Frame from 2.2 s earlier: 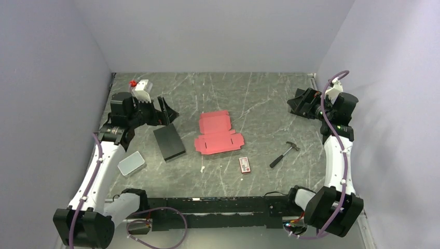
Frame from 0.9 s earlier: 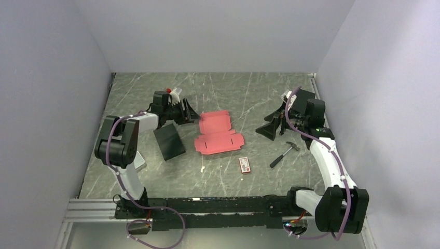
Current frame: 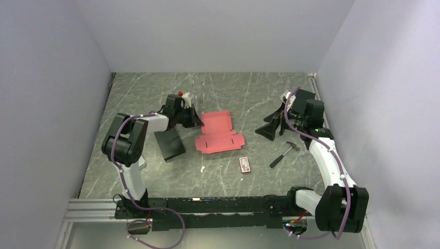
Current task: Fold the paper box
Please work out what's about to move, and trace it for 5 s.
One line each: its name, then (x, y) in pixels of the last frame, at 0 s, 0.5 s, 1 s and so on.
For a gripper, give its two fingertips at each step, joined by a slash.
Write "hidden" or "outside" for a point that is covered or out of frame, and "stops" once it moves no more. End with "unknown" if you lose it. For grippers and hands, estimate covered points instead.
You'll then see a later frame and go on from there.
pink paper box: (219, 133) (223, 126) (226, 118) (229, 115) (233, 113) (236, 111) (236, 118) (236, 121) (236, 121) stops
robot's left gripper: (203, 124)/(203, 124) (199, 120)/(199, 120) (203, 115)/(203, 115) (210, 115)/(210, 115) (211, 115)/(211, 115) (194, 118)/(209, 119) (187, 120)/(204, 125) (201, 122)/(212, 126) (207, 119)/(213, 120) (213, 120)/(213, 120) (210, 123)/(210, 123)
robot's right gripper: (256, 130)/(264, 119) (248, 134)/(255, 126) (241, 130)/(249, 129) (242, 124)/(248, 125) (248, 122)/(248, 122) (253, 116)/(253, 116) (256, 119)/(256, 119) (255, 121)/(255, 121) (254, 121)/(254, 121) (254, 120)/(255, 120) (251, 124)/(254, 122)

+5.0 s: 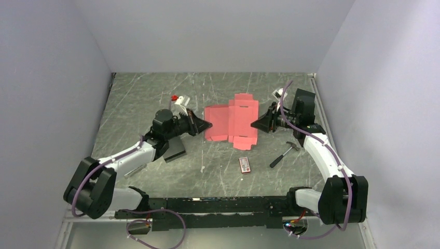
pink paper box: (233, 122) (226, 118) (228, 122) (227, 121) (226, 120) (228, 119) (231, 119) (232, 122) (229, 127) (227, 129) (225, 129)
robot's left gripper: (211, 123)/(211, 123) (202, 122)/(202, 122) (205, 125)/(205, 125) (206, 125)/(206, 125) (202, 124)/(202, 124) (202, 123)/(202, 123) (211, 123)/(211, 123) (219, 128)/(219, 128) (218, 132)/(218, 132) stops
robot's right gripper: (251, 124)/(254, 122) (260, 120)/(262, 118) (254, 121)/(255, 120) (249, 125)/(251, 122) (253, 126)/(257, 119) (250, 123)/(253, 120) (253, 116)/(253, 116) (249, 121)/(249, 121) (242, 123)/(243, 123) (238, 125)/(238, 124) (234, 128)/(235, 127)

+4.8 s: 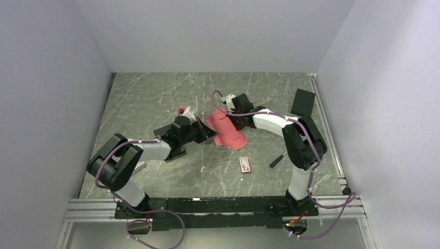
robot's left gripper: (216, 133)/(216, 133) (216, 133)/(216, 133) (215, 133)/(215, 133) (213, 134)/(213, 134) (206, 128)/(206, 128) (202, 131)/(202, 131) (203, 131)/(203, 131) (205, 134)/(205, 134) stops
robot's right gripper: (235, 127)/(236, 126) (233, 129)/(234, 128) (230, 131)/(234, 129) (234, 130)/(239, 127) (246, 119)/(249, 114) (252, 118)/(255, 112) (249, 118)/(250, 109) (242, 126)/(241, 116) (237, 121)/(238, 116) (235, 118)/(235, 117) (237, 115)/(237, 114)

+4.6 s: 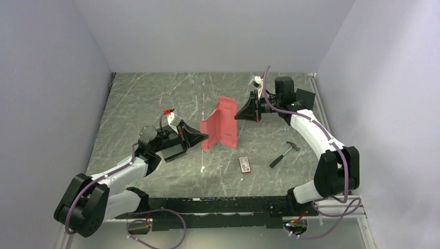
pink paper box: (221, 125) (221, 124) (221, 124) (223, 118) (225, 111) (226, 104) (226, 90) (224, 88) stops
robot's left gripper: (208, 135)/(208, 135) (208, 134)/(208, 134) (209, 132)/(209, 132) (209, 130)/(209, 130) (205, 123)/(207, 128) (193, 130)/(200, 134) (222, 124)/(228, 121) (230, 117)/(233, 114) (231, 111)/(231, 111) stops
robot's right gripper: (235, 117)/(235, 117) (236, 115)/(236, 115) (233, 118)/(234, 117) (234, 118)/(235, 116) (235, 117)/(235, 117) (242, 107)/(242, 106) (240, 95)/(241, 96) (238, 98)/(238, 98) (238, 97)/(238, 98) (235, 101)/(237, 104) (232, 103)/(233, 103)

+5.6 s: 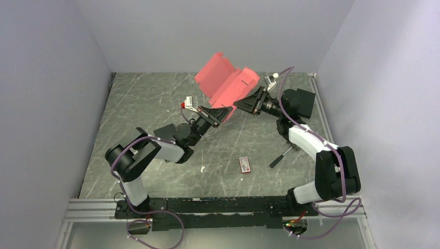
pink paper box: (225, 83) (229, 84) (231, 85) (234, 93) (230, 106) (222, 120) (216, 133) (215, 134) (213, 132) (216, 126) (225, 121)
robot's left gripper: (231, 106)/(231, 106) (234, 108)/(234, 108) (233, 110)/(233, 109) (191, 110)/(196, 112) (178, 108)/(190, 112) (178, 107)/(186, 107) (208, 109)/(208, 116) (217, 117)/(215, 126) (223, 117)/(221, 127) (219, 116)/(222, 122) (198, 108)/(204, 114)
robot's right gripper: (234, 102)/(236, 104) (250, 91)/(251, 93) (253, 91)/(253, 91) (256, 95)/(256, 95) (253, 103)/(253, 103) (244, 114)/(244, 113) (238, 121)/(238, 121) (237, 121)/(237, 121) (234, 119)/(234, 118) (236, 114)/(236, 114) (243, 111)/(243, 111)

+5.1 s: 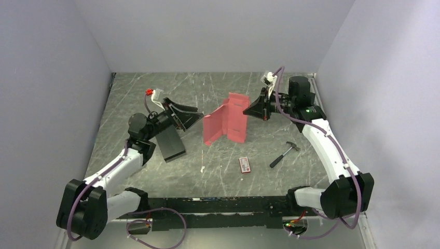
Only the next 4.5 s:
pink paper box: (227, 120) (224, 134) (221, 147) (221, 155) (227, 157) (234, 151) (234, 141) (232, 135) stops
robot's left gripper: (196, 108)/(202, 113) (177, 99)/(187, 109) (207, 117)/(208, 138) (219, 126)/(216, 147) (222, 133)/(217, 153) (226, 134)/(222, 153) (226, 132)/(226, 143) (226, 133)/(226, 138) stops
robot's right gripper: (244, 111)/(244, 111) (246, 114)/(246, 113) (239, 133)/(239, 132) (237, 139)/(236, 139) (238, 141)/(237, 141) (235, 138)/(235, 137) (232, 132)/(232, 131) (231, 131)/(231, 130) (230, 130)/(230, 128) (234, 126)/(234, 116)

